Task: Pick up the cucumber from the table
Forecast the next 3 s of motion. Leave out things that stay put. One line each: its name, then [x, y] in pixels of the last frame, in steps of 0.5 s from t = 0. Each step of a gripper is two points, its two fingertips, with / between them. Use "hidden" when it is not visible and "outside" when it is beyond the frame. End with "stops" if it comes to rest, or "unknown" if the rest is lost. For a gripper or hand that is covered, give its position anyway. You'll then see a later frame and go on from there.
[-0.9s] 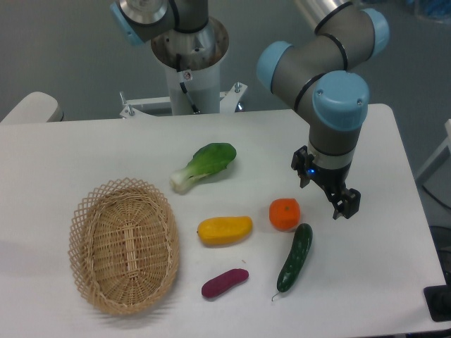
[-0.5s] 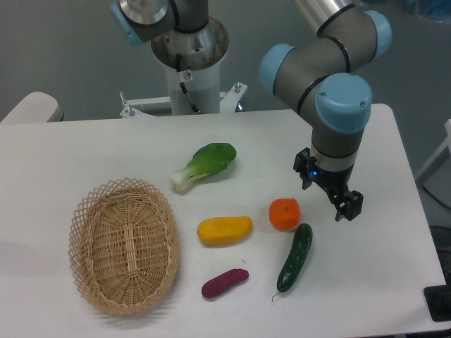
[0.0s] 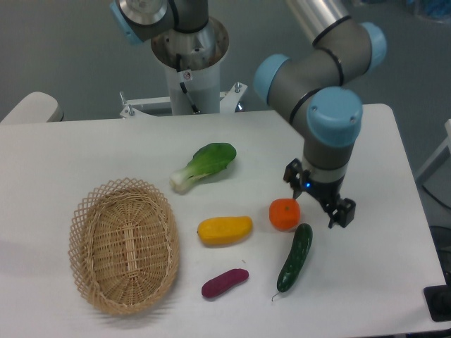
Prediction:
dark green cucumber: [295, 258] [295, 258] [295, 258] [295, 258] [291, 255] [283, 249] [275, 243]
gripper: [332, 221]/[300, 195] [319, 245]/[282, 226] [324, 264]/[288, 248] [318, 264]/[283, 248] [307, 264]/[284, 253] [304, 262]/[291, 255] [296, 252]/[283, 244]

